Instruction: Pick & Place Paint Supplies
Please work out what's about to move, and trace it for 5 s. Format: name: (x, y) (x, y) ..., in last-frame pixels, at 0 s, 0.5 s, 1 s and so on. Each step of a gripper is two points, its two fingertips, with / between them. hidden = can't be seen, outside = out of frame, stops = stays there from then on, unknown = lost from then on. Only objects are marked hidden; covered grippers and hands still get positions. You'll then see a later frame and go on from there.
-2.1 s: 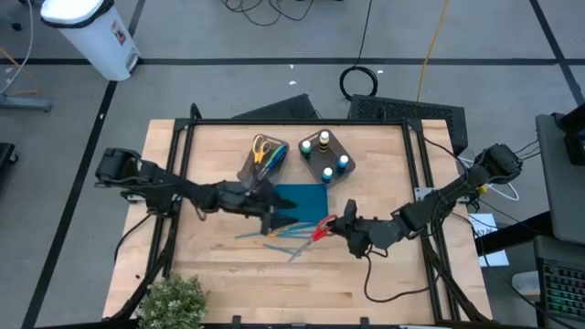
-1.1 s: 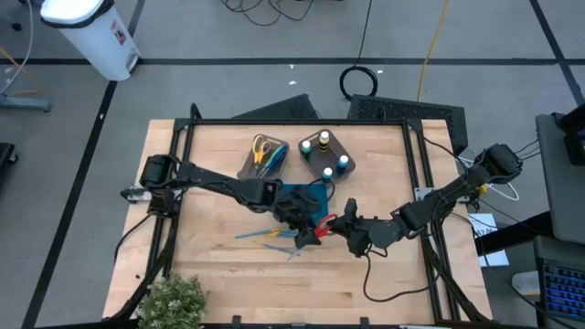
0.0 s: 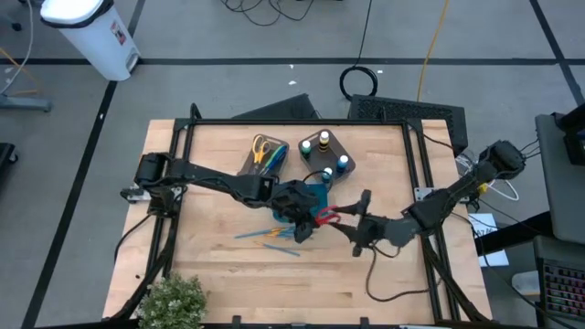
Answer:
red-handled scissors: (316, 223) (287, 175) (277, 154) (269, 159) (264, 157) (263, 157) (261, 159) stops
robot's left gripper: (319, 224)/(319, 225) (293, 178)/(294, 180) (283, 153)/(284, 154) (274, 157)/(275, 158) (271, 154)/(272, 156) (269, 157)/(270, 158) (267, 160)/(268, 161) (266, 161)/(268, 163) (266, 161)/(268, 163) (260, 159)/(262, 160) (259, 159)/(262, 160)
robot's right gripper: (330, 223)/(331, 211) (350, 239)/(350, 224) (350, 239)/(350, 225) (350, 239)/(350, 225) (350, 239)/(350, 225) stops

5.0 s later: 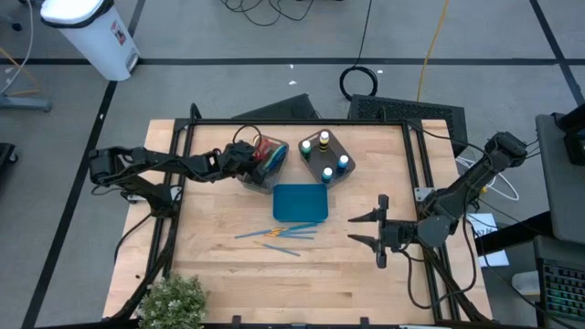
robot's left gripper: (259, 159)/(262, 160) (256, 155)/(265, 163) (265, 162)/(272, 171) (271, 217)/(269, 231) (272, 228)/(272, 242) (271, 230)/(273, 244) (273, 235)/(274, 249) (275, 224)/(277, 238) (273, 226)/(275, 239) stops

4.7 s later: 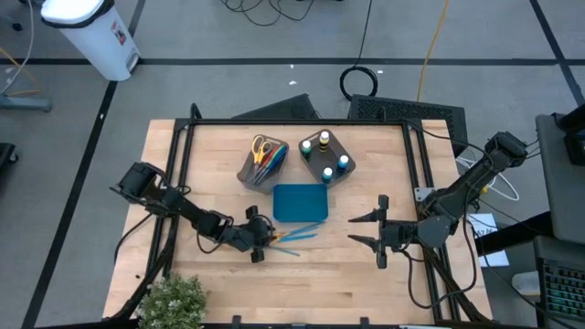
blue paintbrush: (259, 236) (259, 236) (259, 235) (259, 234) hidden hidden (298, 205) (305, 207) (303, 208) stops
robot's left gripper: (272, 230)/(273, 239) (271, 229)/(273, 237) (272, 230)/(272, 232) (273, 233)/(273, 233) (276, 231)/(276, 232) (297, 227)/(297, 227) (313, 205)/(313, 205) (316, 201)/(316, 201) (316, 204)/(316, 206) (310, 242)/(309, 247) (278, 246)/(276, 258)

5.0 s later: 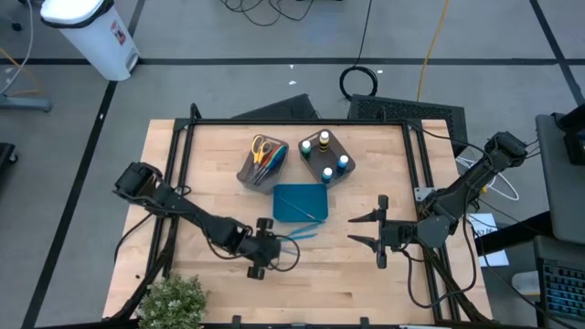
blue paintbrush: (278, 249) (278, 249) (278, 249) (278, 246) (286, 245) (298, 247) (305, 236) (305, 213) (303, 199) stops
robot's left gripper: (278, 246)/(276, 258) (260, 236)/(259, 245) (256, 239)/(256, 245) (255, 244)/(254, 245) (259, 250)/(259, 250) (272, 249)/(272, 249) (285, 235)/(285, 235) (284, 211)/(284, 211) (281, 198)/(281, 198) stops

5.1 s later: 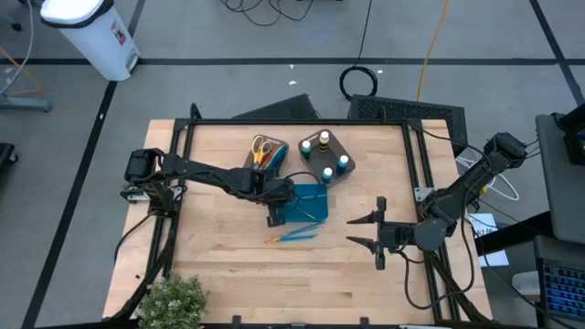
robot's left gripper: (284, 200)/(284, 200) (283, 200)/(283, 200) (284, 200)/(284, 200) (284, 198)/(284, 198) (281, 201)/(281, 201) (287, 198)/(287, 200) (285, 197)/(286, 201) (292, 195)/(294, 206) (293, 234)/(292, 246) (274, 239)/(274, 251) (272, 239)/(272, 250)

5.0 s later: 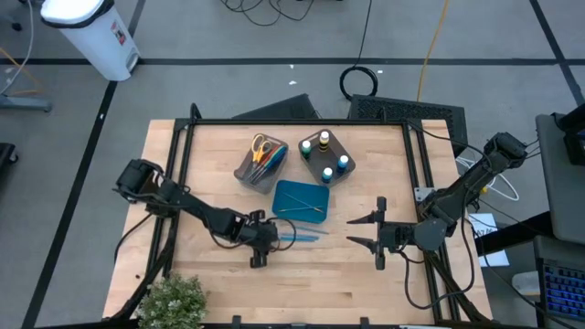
robot's left gripper: (272, 239)/(272, 250) (271, 243)/(271, 255) (266, 240)/(267, 247) (266, 243)/(266, 244) (267, 245)/(267, 246) (270, 247)/(270, 247) (270, 245)/(270, 250) (265, 247)/(266, 253) (263, 244)/(263, 250) (262, 246)/(262, 247) (267, 249)/(267, 249)

